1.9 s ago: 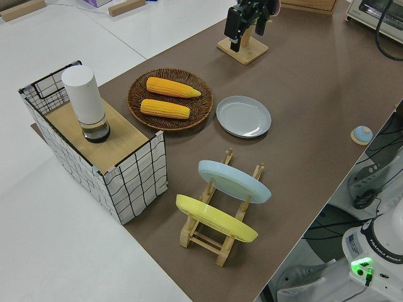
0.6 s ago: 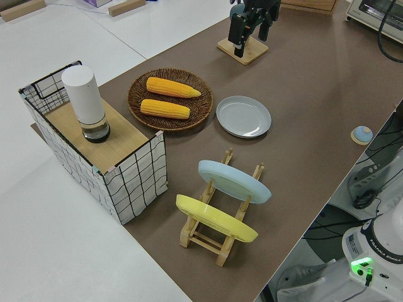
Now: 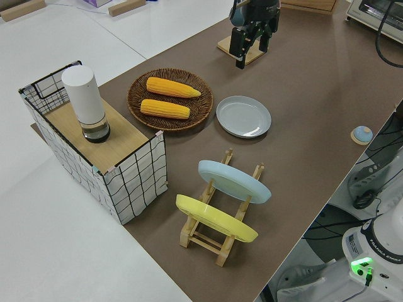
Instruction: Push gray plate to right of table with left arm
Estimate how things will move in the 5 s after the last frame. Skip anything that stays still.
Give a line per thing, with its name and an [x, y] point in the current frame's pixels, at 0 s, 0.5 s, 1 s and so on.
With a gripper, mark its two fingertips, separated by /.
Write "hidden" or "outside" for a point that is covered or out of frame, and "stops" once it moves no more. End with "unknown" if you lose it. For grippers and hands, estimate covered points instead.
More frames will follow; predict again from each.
gray plate: [244, 116] [244, 116] [244, 116] [244, 116] [244, 116] [244, 116] [243, 117] [243, 117] [244, 117] [250, 115] [258, 110]
black robot gripper: [241, 67]/[263, 51] [236, 82]/[257, 66] [231, 96]/[251, 80] [230, 109]/[249, 93] [229, 121]/[248, 105] [228, 133]/[246, 116] [230, 136]/[242, 124] [231, 139]/[238, 132] [234, 138]/[237, 135] [237, 133]/[240, 130] [245, 126]/[249, 123]

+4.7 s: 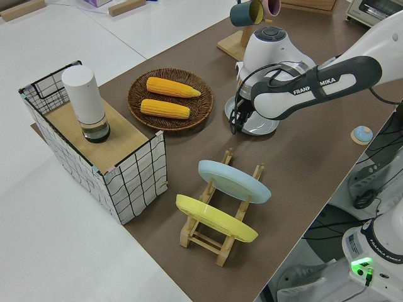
gray plate: [252, 115] [264, 105] [275, 96] [292, 85] [308, 74] [324, 64] [327, 63] stops
black robot gripper: [238, 131]/[242, 128] [252, 121]/[255, 118] [265, 112]/[268, 109] [284, 101]/[287, 97] [303, 89]/[306, 86] [321, 79]/[324, 75] [323, 82]/[332, 71] [313, 68]/[324, 57] [299, 47]/[311, 38] [284, 33]/[297, 25] [274, 34]/[290, 24]

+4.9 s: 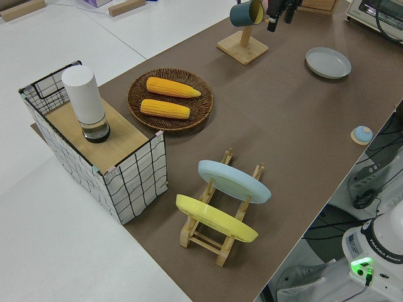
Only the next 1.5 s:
black robot gripper: [271, 31]/[288, 23] [280, 41]/[297, 29] [289, 51]/[306, 36] [283, 56]/[299, 40]

